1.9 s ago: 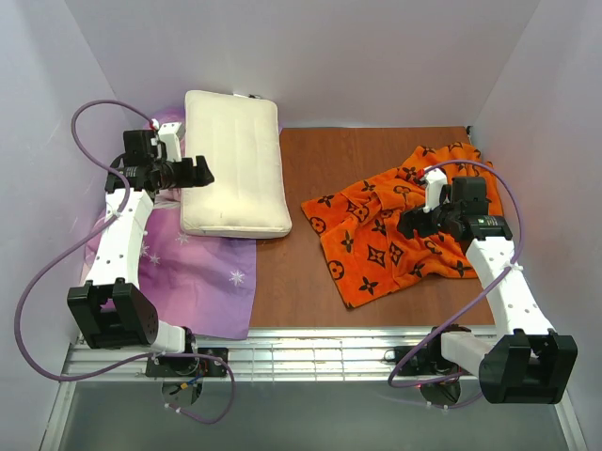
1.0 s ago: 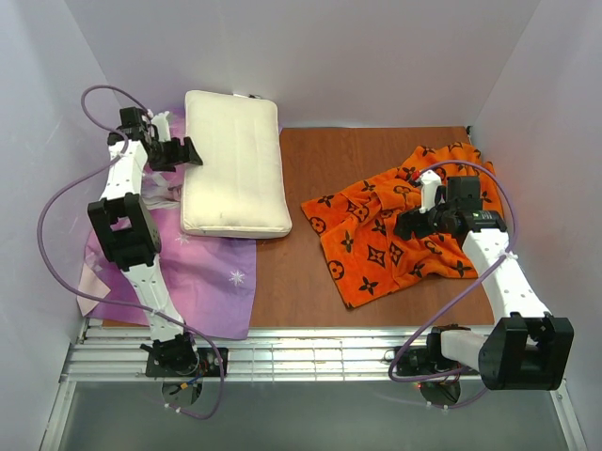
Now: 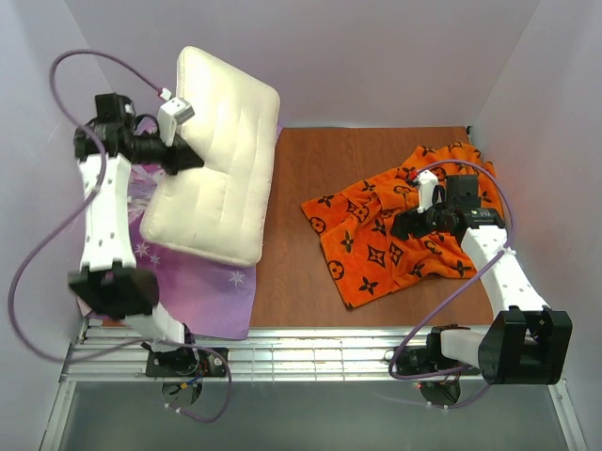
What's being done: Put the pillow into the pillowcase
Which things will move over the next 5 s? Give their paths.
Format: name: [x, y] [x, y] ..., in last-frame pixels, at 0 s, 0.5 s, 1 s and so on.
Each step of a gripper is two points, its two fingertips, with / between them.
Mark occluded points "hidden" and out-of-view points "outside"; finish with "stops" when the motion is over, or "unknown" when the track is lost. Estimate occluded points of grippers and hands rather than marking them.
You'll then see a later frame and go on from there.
cream pillow: [216, 160] [225, 187] [231, 209] [232, 207] [232, 198] [227, 192] [221, 251] [221, 264] stops
left gripper: [204, 163]/[201, 167] [210, 169]/[198, 172] [229, 177]/[211, 183] [286, 196]/[274, 210] [270, 195]/[263, 202] [240, 184]/[232, 189] [234, 262]/[226, 266] [248, 247]/[226, 255] [256, 241]/[232, 247] stops
right gripper: [391, 230]/[404, 240] [389, 232]/[403, 241] [388, 234]/[401, 243] [387, 237]/[400, 245] [386, 242]/[398, 248] [384, 238]/[396, 244] [383, 218]/[392, 230] [387, 209]/[393, 218] [382, 218]/[389, 230] [382, 216]/[389, 228] [383, 211]/[390, 221]

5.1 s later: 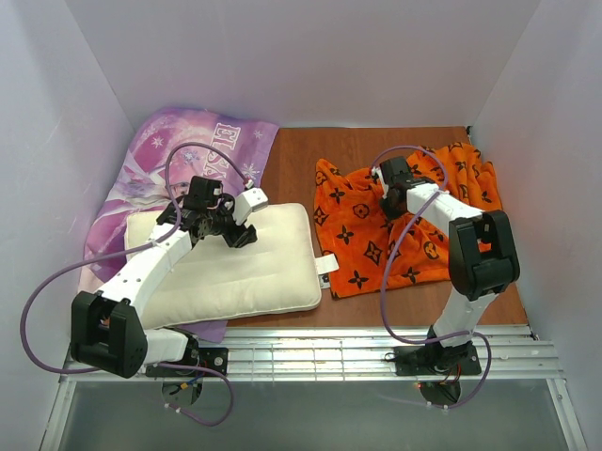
cream pillow: [222, 264] [222, 264] [222, 264] [222, 264] [235, 260] [249, 256] [255, 254] [260, 252] [285, 255] [312, 245] [309, 219]
orange patterned pillowcase: [404, 221] [404, 221] [404, 221] [404, 219] [405, 219] [405, 219] [407, 218] [408, 216] [412, 215] stops
left gripper: [257, 240]/[234, 247] [257, 239]/[234, 246] [262, 249]/[243, 253] [266, 269]/[245, 275] [273, 257]/[257, 262] [279, 245]/[269, 249] [283, 241]/[274, 245] [286, 240]/[278, 244] [320, 245]/[313, 246] [347, 235]/[341, 236] [343, 198]/[338, 200]
right gripper: [383, 210]/[390, 220] [382, 210]/[389, 221] [392, 210]/[400, 219] [387, 202]/[391, 210] [383, 217]/[387, 225] [379, 233]/[383, 240] [382, 224]/[386, 231] [387, 209]/[390, 216] [396, 210]/[400, 219] [399, 227]/[404, 235] [402, 233]/[409, 242]

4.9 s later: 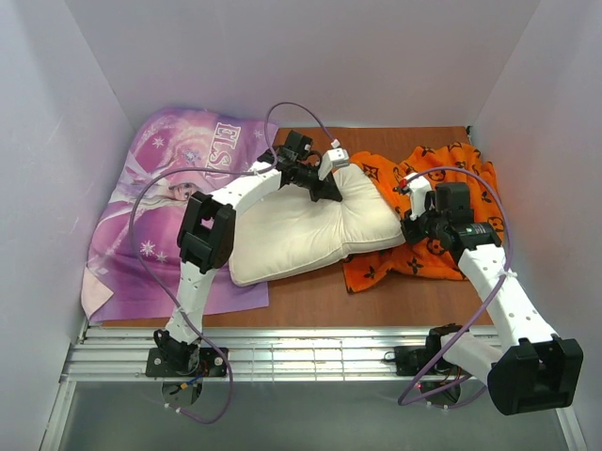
cream pillow: [309, 220] [310, 214] [312, 209] [314, 232] [315, 256] [316, 265] [316, 265] [316, 265] [319, 268] [322, 263] [313, 267]
orange patterned pillowcase: [416, 215] [416, 215] [417, 214] [419, 221] [421, 228] [421, 230] [420, 229] [419, 228] [419, 229] [415, 224] [410, 221]
left gripper: [342, 199]/[337, 201] [347, 195]/[341, 197] [351, 191]/[345, 194] [356, 208]/[351, 211] [361, 226]/[356, 228] [347, 230]/[339, 231] [321, 226]/[308, 225] [301, 224]/[284, 222] [303, 228]/[297, 229] [309, 213]/[305, 216] [298, 207]/[283, 210]
right gripper: [404, 235]/[410, 243] [394, 227]/[403, 237] [383, 219]/[395, 230] [377, 231]/[389, 241] [371, 242]/[382, 251] [359, 232]/[370, 241] [344, 208]/[353, 218] [331, 189]/[339, 200] [329, 195]/[332, 201] [299, 190]/[302, 194] [289, 185]/[306, 186]

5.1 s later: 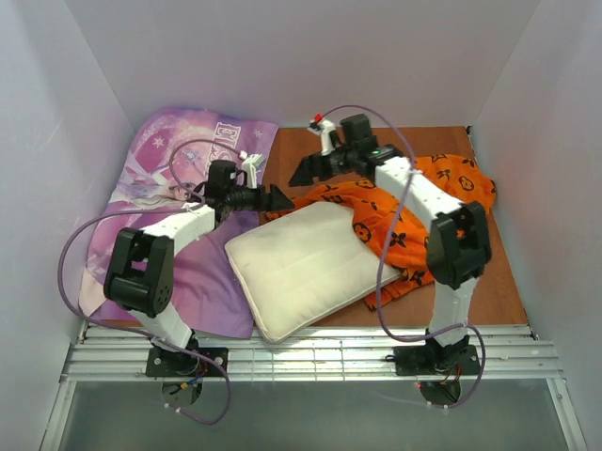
cream pillow: [309, 269] [312, 268] [314, 267] [316, 260] [320, 240] [320, 222] [313, 212] [308, 208] [309, 228] [309, 233] [309, 233]
orange patterned pillowcase: [408, 221] [404, 218] [403, 217] [403, 212] [403, 198] [405, 188] [407, 187] [407, 190] [401, 209] stops
left gripper: [294, 206]/[276, 210] [339, 262]/[317, 271] [364, 305]/[341, 314] [361, 300]/[341, 309] [356, 267]/[346, 274] [353, 237]/[346, 243] [349, 217]/[344, 223] [344, 208]/[338, 213] [338, 241]/[320, 244] [326, 242]/[308, 247] [312, 231]/[298, 240]
right gripper: [289, 183]/[309, 183] [381, 214]/[391, 224] [420, 243]/[422, 258] [419, 248]/[422, 262] [410, 248]/[418, 257] [388, 242]/[401, 245] [358, 239]/[367, 244] [337, 231]/[344, 236] [346, 196]/[360, 205] [343, 183]/[356, 193] [335, 177]/[344, 187]

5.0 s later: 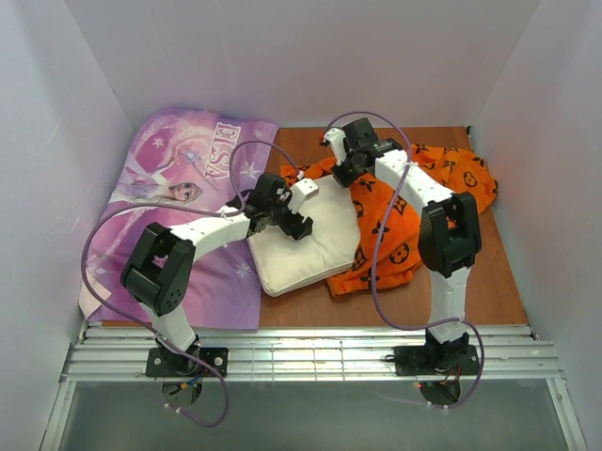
cream pillow: [309, 233] [311, 239] [305, 268] [303, 274] [303, 274] [303, 274] [312, 262] [328, 243] [330, 238] stops
orange patterned pillowcase: [401, 213] [398, 215] [390, 222] [388, 224] [388, 223] [386, 222] [380, 209] [371, 187] [366, 183] stops
left gripper: [311, 230]/[297, 240] [314, 224]/[293, 234] [296, 220]/[288, 225] [283, 241]/[270, 244] [277, 257]/[261, 258] [273, 260]/[263, 260] [279, 248]/[272, 248] [292, 225]/[288, 229] [313, 233]/[304, 240] [368, 257]/[350, 275] [361, 253]/[346, 272]
right gripper: [335, 177]/[343, 187] [320, 181]/[325, 187] [327, 215]/[331, 219] [316, 200]/[329, 203] [298, 190]/[313, 195] [285, 203]/[293, 211] [275, 197]/[280, 206] [268, 179]/[272, 185] [298, 196]/[306, 200] [388, 233]/[403, 239] [377, 226]/[388, 232]

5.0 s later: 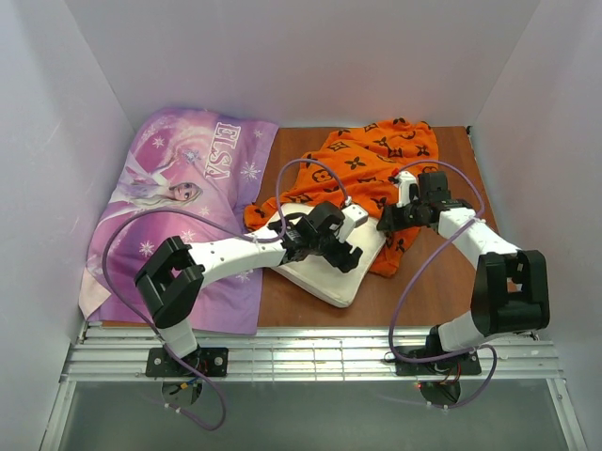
cream pillow: [330, 238] [330, 238] [331, 219] [330, 198] [327, 200] [326, 201] [327, 200] [347, 186] [352, 182] [349, 184] [345, 186]
orange patterned pillowcase: [364, 184] [364, 183] [363, 179] [360, 174] [357, 175] [357, 175] [357, 175] [362, 171] [361, 171] [357, 174] [353, 177]
left gripper: [361, 253]/[346, 272] [373, 267]/[357, 284] [358, 237]/[349, 247] [348, 210]/[341, 216] [329, 204]/[315, 209] [296, 184]/[274, 191] [266, 191]/[251, 197] [269, 188]/[263, 192] [291, 204]/[284, 209] [316, 228]/[303, 235] [342, 252]/[323, 261]
right gripper: [377, 226]/[388, 232] [384, 219]/[389, 225] [371, 211]/[377, 217] [356, 213]/[369, 220] [351, 230]/[372, 239] [327, 216]/[345, 225] [289, 219]/[306, 230] [300, 199]/[315, 213] [329, 206]/[344, 218] [357, 225]/[375, 235] [386, 245]/[405, 252]

